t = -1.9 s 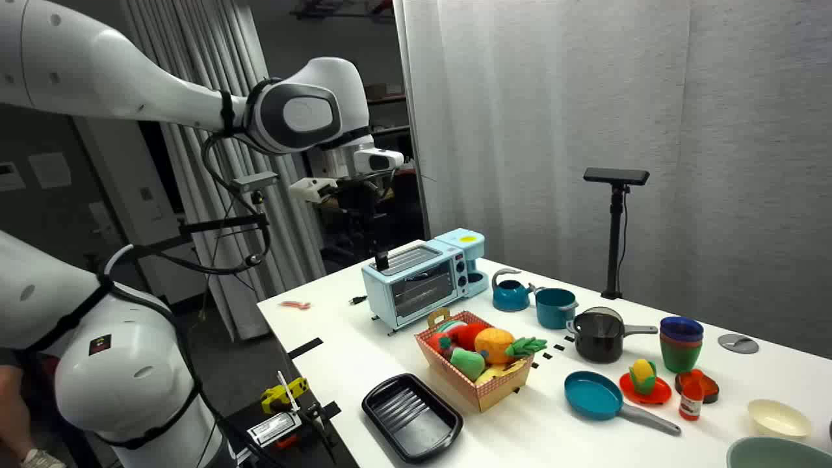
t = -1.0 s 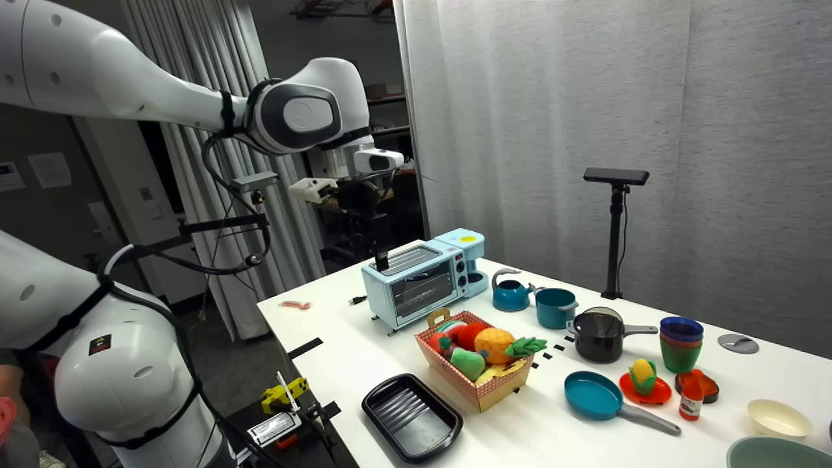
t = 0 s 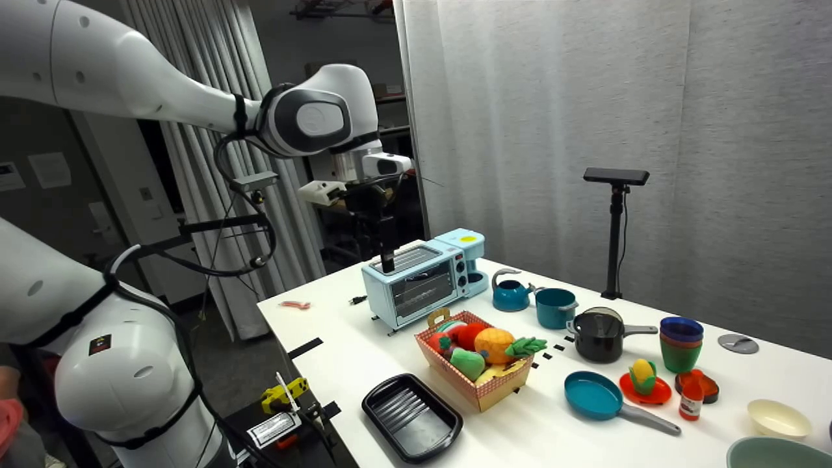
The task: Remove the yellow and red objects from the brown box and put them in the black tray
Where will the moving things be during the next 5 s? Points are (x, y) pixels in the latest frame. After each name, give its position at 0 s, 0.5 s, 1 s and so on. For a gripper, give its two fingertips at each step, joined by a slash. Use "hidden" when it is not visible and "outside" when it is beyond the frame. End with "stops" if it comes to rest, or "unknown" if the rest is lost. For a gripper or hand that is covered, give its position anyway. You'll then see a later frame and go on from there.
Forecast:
gripper: (390, 271)/(369, 261) (391, 275)/(371, 265) (410, 279)/(394, 266) (411, 282)/(396, 268) (451, 287)/(441, 269) (462, 288)/(453, 269) (479, 311)/(473, 290) (490, 318)/(484, 297) (495, 318)/(490, 297) (496, 318)/(490, 298) (489, 340)/(482, 319)

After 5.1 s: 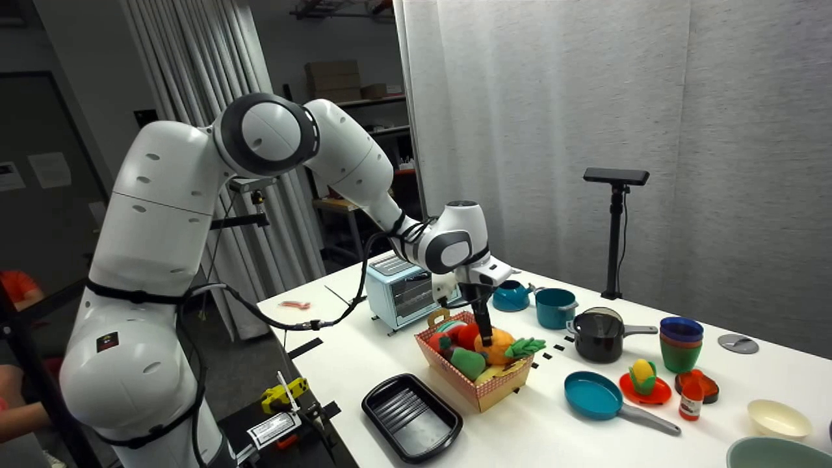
plush pineapple: (503, 346) (510, 346) (511, 346) (520, 349) (530, 350) (513, 349) (480, 369) (447, 390) (432, 402) (432, 408) (433, 414)
red plush tomato: (473, 337) (476, 337) (476, 337) (484, 339) (495, 342) stops
brown checkered box: (474, 361) (477, 360) (478, 360) (486, 363) (498, 368) stops
gripper: (487, 344)/(481, 324) (497, 345)/(490, 326) (502, 347)/(495, 330) (510, 350)/(507, 342) (523, 351)/(521, 347) (504, 335)/(502, 332) (463, 353)/(460, 350) (431, 382)/(429, 379) (422, 398)/(417, 392) (435, 390)/(421, 375) (438, 388)/(422, 371)

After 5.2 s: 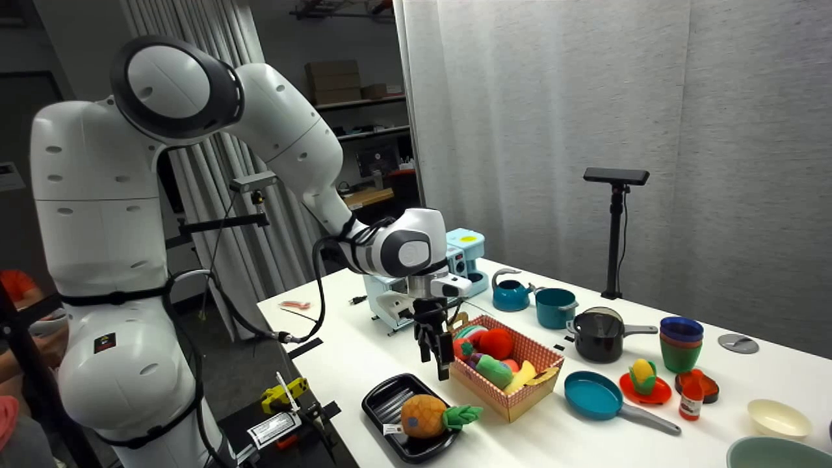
gripper: (443, 379)/(427, 362) (462, 340)/(444, 327) (478, 320)/(460, 308) (495, 326)/(478, 314) (528, 339)/(511, 325) (528, 344)/(510, 331) (527, 334)/(509, 321) (513, 346)/(495, 333) (491, 348)/(474, 334) (483, 344)/(466, 332) (479, 344)/(470, 338)

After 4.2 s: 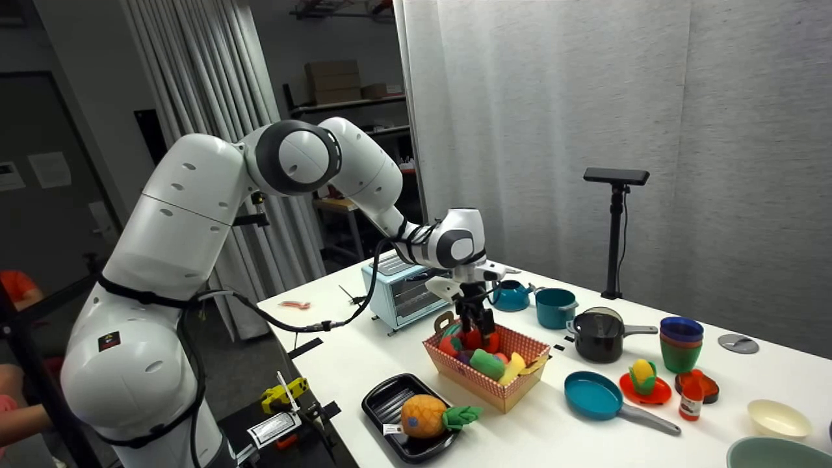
red plush tomato: (481, 341) (480, 340) (479, 339) (480, 337) (500, 322) (487, 322) (452, 348) (424, 365) (406, 370) (402, 367) (393, 385)
gripper: (486, 345)/(468, 332) (482, 345)/(468, 335) (477, 343)/(472, 340) (478, 343)/(475, 341) (497, 325)/(493, 323) (485, 321)/(482, 319) (446, 349)/(442, 347) (418, 367)/(415, 364) (401, 371)/(397, 368) (398, 367)/(392, 362) (409, 368)/(390, 354)

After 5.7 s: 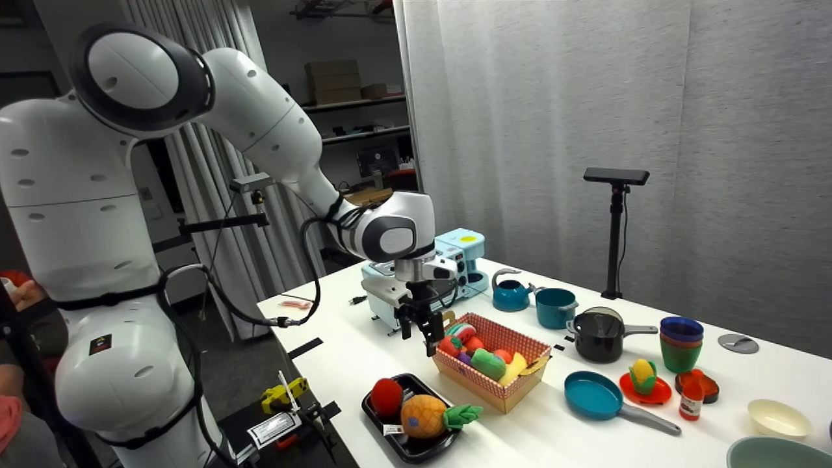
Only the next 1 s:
gripper: (431, 354)/(408, 339) (445, 313)/(423, 299) (446, 292)/(424, 278)

